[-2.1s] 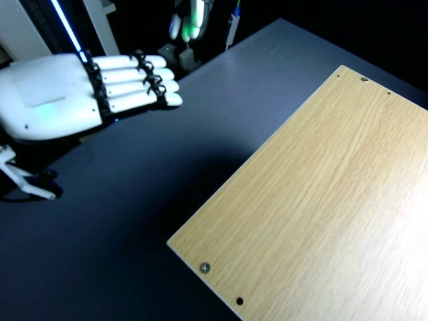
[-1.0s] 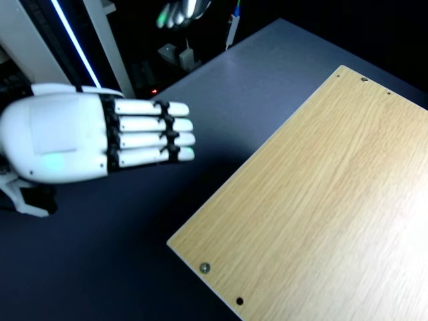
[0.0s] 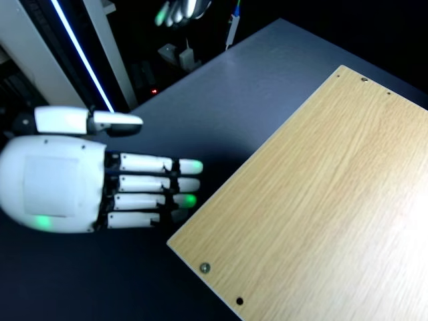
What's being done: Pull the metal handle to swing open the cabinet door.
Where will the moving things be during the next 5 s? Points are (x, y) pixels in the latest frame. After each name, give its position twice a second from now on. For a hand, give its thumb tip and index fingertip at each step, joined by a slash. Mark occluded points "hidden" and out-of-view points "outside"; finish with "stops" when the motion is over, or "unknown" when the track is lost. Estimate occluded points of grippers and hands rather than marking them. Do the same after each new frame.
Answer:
left robot hand: (142, 122)/(201, 167) (144, 147)/(199, 200) (137, 169)/(185, 227) (140, 171)/(181, 232) (157, 164)/(194, 223) (170, 164)/(205, 225) (175, 163)/(209, 223) (180, 163)/(213, 221) (184, 171)/(214, 229) (192, 168)/(217, 227) (183, 157)/(207, 213)
right robot hand: (174, 9)/(158, 25) (174, 9)/(157, 25) (175, 10)/(158, 25) (176, 10)/(160, 26) (176, 11)/(159, 28) (181, 14)/(164, 31) (185, 16)/(169, 34) (189, 23)/(178, 41) (187, 37)/(173, 61) (194, 57)/(183, 79) (205, 60)/(197, 84)

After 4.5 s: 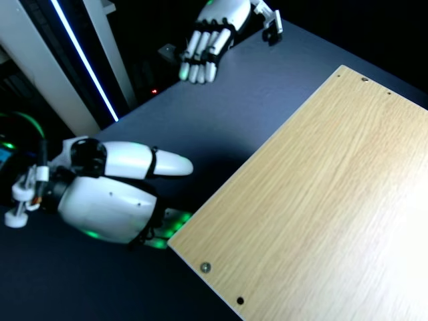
red-brown cabinet door: hidden hidden (234, 181) (230, 173) stops
left robot hand: (192, 168)/(217, 227) (183, 157)/(207, 213) (174, 145)/(197, 199) (163, 138)/(185, 192) (150, 132)/(173, 187) (142, 139)/(166, 193) (131, 139)/(160, 193) (115, 144)/(152, 195) (106, 164)/(145, 214) (117, 187)/(158, 241) (135, 191)/(171, 251)
right robot hand: (194, 57)/(183, 79) (205, 60)/(197, 84) (215, 64)/(211, 89) (233, 69)/(233, 95) (244, 70)/(247, 95) (252, 72)/(256, 93) (250, 71)/(254, 92) (252, 71)/(257, 91) (252, 70)/(256, 90) (250, 70)/(255, 90) (247, 71)/(251, 91)

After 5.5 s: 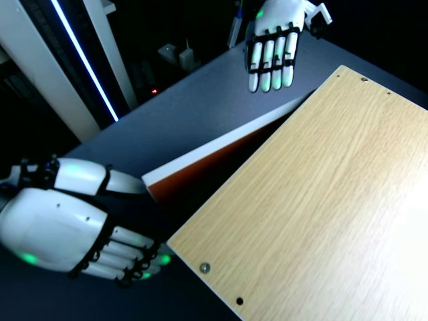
red-brown cabinet door: (229, 171) (229, 171) (225, 156) (224, 148) (224, 139) (225, 130) (228, 120) (233, 110) (239, 104) (243, 100) (246, 99)
left robot hand: (147, 188)/(175, 251) (152, 176)/(181, 237) (160, 154)/(194, 211) (154, 137)/(197, 189) (142, 115)/(191, 160) (136, 98)/(185, 140) (138, 85)/(188, 121) (130, 64)/(183, 94) (125, 49)/(178, 74) (131, 44)/(182, 66) (139, 44)/(189, 64)
right robot hand: (248, 71)/(252, 91) (248, 71)/(252, 91) (256, 72)/(263, 94) (295, 70)/(320, 83) (303, 61)/(331, 69) (313, 56)/(345, 61) (318, 52)/(344, 56) (289, 32)/(295, 32) (255, 23)/(243, 18) (246, 20)/(230, 21) (246, 25)/(240, 34)

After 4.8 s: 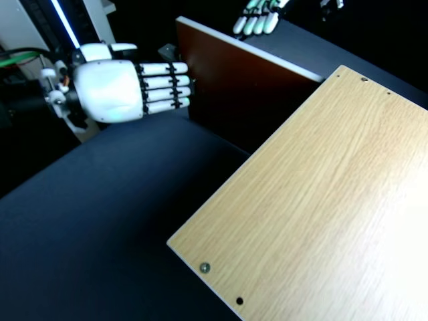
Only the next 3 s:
left robot hand: (136, 47)/(187, 68) (143, 40)/(193, 59) (143, 35)/(192, 53) (143, 31)/(192, 48) (141, 26)/(190, 43) (142, 68)/(192, 90) (156, 82)/(212, 106)
right robot hand: (249, 23)/(236, 33) (242, 28)/(245, 36) (259, 32)/(263, 40) (277, 35)/(281, 44) (321, 44)/(335, 55) (338, 47)/(362, 57) (334, 37)/(361, 48)

